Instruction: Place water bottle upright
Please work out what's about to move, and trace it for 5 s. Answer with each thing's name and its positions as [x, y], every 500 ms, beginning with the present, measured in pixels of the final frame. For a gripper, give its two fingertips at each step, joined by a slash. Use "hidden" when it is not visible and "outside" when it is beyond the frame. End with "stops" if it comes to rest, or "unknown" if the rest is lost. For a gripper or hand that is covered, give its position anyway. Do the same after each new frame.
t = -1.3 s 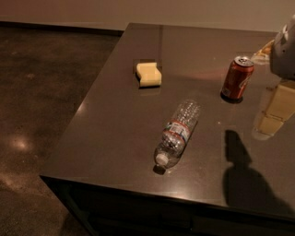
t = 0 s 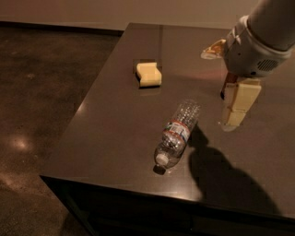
clear plastic water bottle: [178, 131] [178, 131] [178, 131] [178, 131] [178, 131] [178, 131] [178, 131] [174, 125] [176, 116] [173, 106] [169, 98]
robot gripper with yellow fingers: [202, 56]/[226, 129] [180, 66]/[219, 134] [160, 82]/[214, 144] [150, 97]/[210, 151] [143, 108]/[206, 155] [142, 113]/[202, 153] [146, 119]/[197, 149] [156, 120]/[188, 141] [164, 113]/[185, 132] [163, 99]/[180, 121] [161, 88]/[173, 112]

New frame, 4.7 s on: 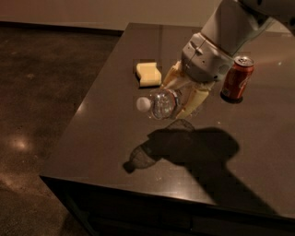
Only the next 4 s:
clear plastic water bottle: [172, 103] [169, 97] [167, 97] [164, 98] [158, 98] [155, 100] [153, 101] [152, 104] [150, 105]
robot gripper with yellow fingers: [162, 94]/[178, 118] [162, 87]/[172, 111] [161, 87]/[167, 110] [158, 88]/[160, 110] [153, 90]/[152, 108] [153, 93]/[150, 110] [152, 96]/[149, 113] [151, 98]/[147, 116] [149, 99]/[145, 118]

